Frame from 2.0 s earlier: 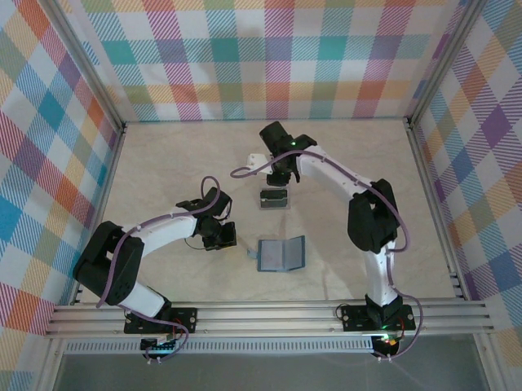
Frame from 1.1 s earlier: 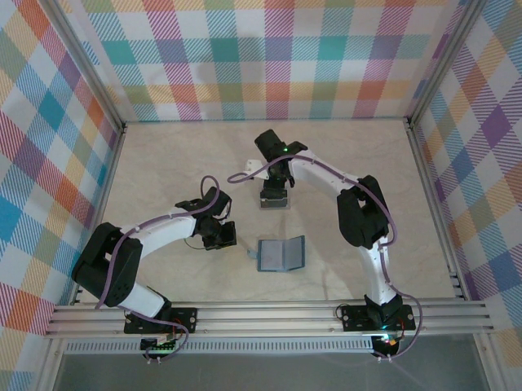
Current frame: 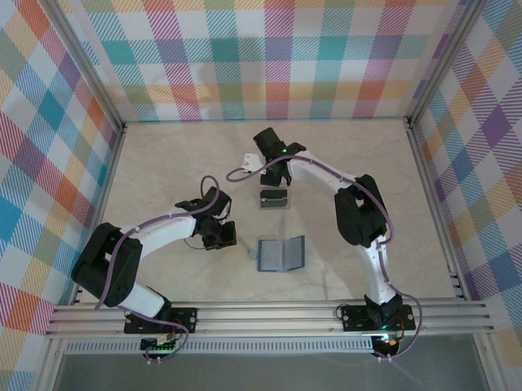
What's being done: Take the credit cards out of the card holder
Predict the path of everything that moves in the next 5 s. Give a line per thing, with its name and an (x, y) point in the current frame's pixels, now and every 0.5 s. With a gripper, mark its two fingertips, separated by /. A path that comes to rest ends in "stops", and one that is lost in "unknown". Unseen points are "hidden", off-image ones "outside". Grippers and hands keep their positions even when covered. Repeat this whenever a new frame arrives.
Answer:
robot's left gripper: (231, 244)/(233, 243) (232, 243)/(233, 243) (241, 240)/(245, 240) (240, 246)/(250, 245) (244, 253)/(253, 252) (248, 257)/(250, 257) stops
robot's right gripper: (268, 179)/(270, 163) (267, 177)/(271, 161) (268, 188)/(280, 180) (272, 219)/(284, 220) (268, 235)/(279, 237) (263, 248)/(272, 250) (260, 254)/(265, 255) (260, 253)/(268, 253) (269, 249)/(284, 246) (272, 249)/(284, 247) (257, 258)/(261, 258)

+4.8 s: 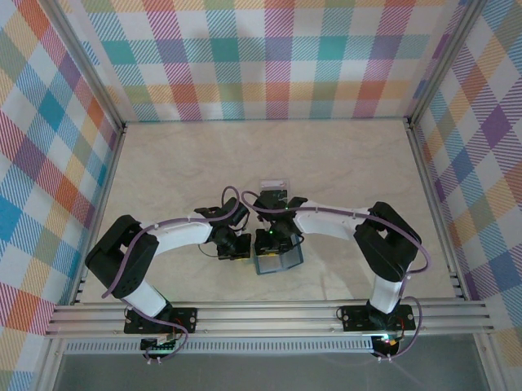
robot's left gripper: (247, 257)/(247, 257) (247, 257)/(247, 257) (247, 257)/(247, 257) (247, 257)/(247, 257) (247, 257)/(248, 257) (248, 256)/(248, 256) (244, 250)/(248, 250) (244, 239)/(252, 239) (262, 248)/(265, 248) (262, 250)/(264, 250) (261, 252)/(263, 252)
robot's right gripper: (260, 254)/(266, 254) (258, 259)/(262, 259) (255, 258)/(264, 258) (260, 255)/(271, 256) (274, 254)/(289, 252) (287, 253)/(304, 249) (295, 254)/(310, 252) (290, 252)/(306, 251) (289, 247)/(305, 246) (280, 245)/(284, 245) (279, 251)/(286, 253)

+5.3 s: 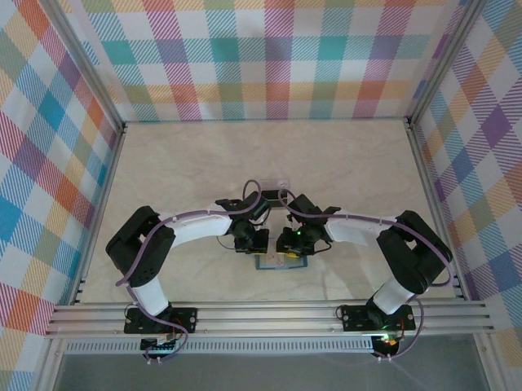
first pink credit card: (274, 253) (273, 253) (275, 253) (281, 251) (286, 241) (283, 214) (278, 199) (273, 185) stops
robot's left gripper: (262, 252)/(264, 252) (265, 254)/(266, 254) (265, 254)/(266, 254) (265, 254)/(265, 254) (263, 247)/(265, 247) (252, 247)/(254, 247) (237, 245)/(239, 245) (230, 245)/(233, 244) stops
robot's right gripper: (278, 252)/(285, 254) (278, 252)/(283, 254) (277, 252)/(279, 253) (287, 248)/(288, 249) (291, 238)/(291, 238) (287, 212)/(288, 212) (283, 198)/(283, 198) (280, 181)/(280, 180) (277, 178)/(277, 178) (276, 182)/(276, 182) (277, 179)/(276, 172)

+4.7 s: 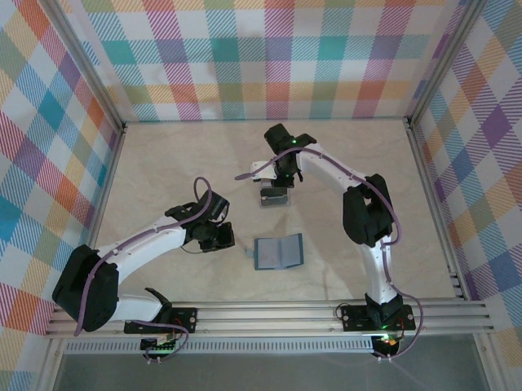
robot's left gripper: (228, 243)/(231, 243) (228, 243)/(230, 243) (229, 244)/(231, 243) (228, 244)/(230, 243) (228, 244)/(230, 243) (233, 245)/(239, 244) (242, 249)/(251, 248) (248, 250)/(249, 250) (245, 254)/(245, 254) stops
robot's right gripper: (277, 184)/(276, 181) (275, 174)/(275, 167) (275, 186)/(275, 174) (274, 181)/(275, 169) (273, 179)/(275, 166) (274, 169)/(283, 159) (277, 208)/(286, 207) (269, 236)/(277, 237) (255, 251)/(261, 252) (255, 257)/(262, 258) (260, 254)/(271, 254)

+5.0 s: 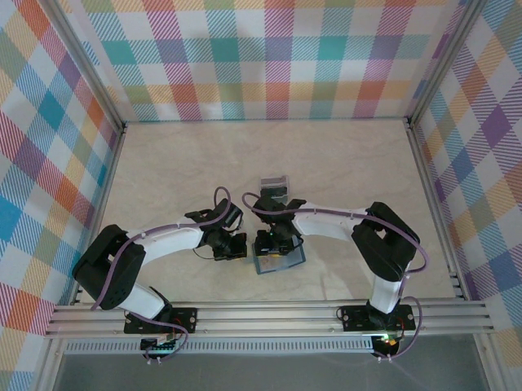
robot's left gripper: (244, 256)/(244, 256) (244, 256)/(244, 256) (243, 256)/(243, 256) (241, 250)/(244, 250) (238, 243)/(244, 242) (249, 244)/(252, 244) (274, 250)/(275, 250) (283, 253)/(284, 253) (286, 253)/(287, 253) (278, 252)/(278, 252) (269, 251)/(270, 251)
robot's right gripper: (261, 254)/(271, 254) (269, 255)/(284, 252) (278, 253)/(293, 248) (285, 251)/(300, 247) (283, 250)/(298, 246) (279, 243)/(292, 240) (288, 243)/(301, 241) (299, 244)/(312, 245) (297, 248)/(310, 249) (286, 246)/(294, 248) (282, 250)/(286, 251)

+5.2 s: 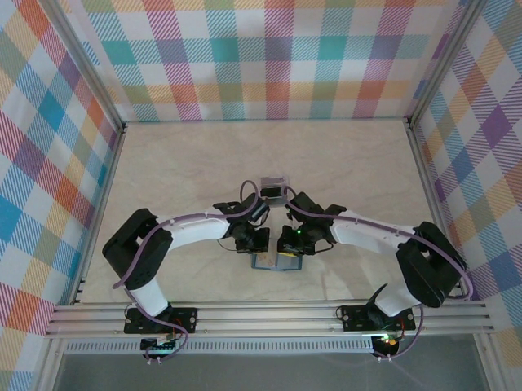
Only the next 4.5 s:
robot's left gripper: (264, 250)/(265, 250) (259, 253)/(259, 253) (253, 257)/(254, 257) (251, 256)/(253, 256) (251, 255)/(251, 255) (250, 257)/(250, 257) (250, 257)/(250, 257) (250, 257)/(250, 257) (250, 257)/(250, 257) (246, 260)/(247, 260)
robot's right gripper: (280, 252)/(283, 253) (271, 250)/(275, 251) (269, 251)/(273, 252) (265, 257)/(270, 258) (269, 259)/(274, 260) (268, 259)/(271, 260) (268, 258)/(272, 258) (267, 258)/(271, 259) (271, 257)/(273, 257) (267, 256)/(271, 256)

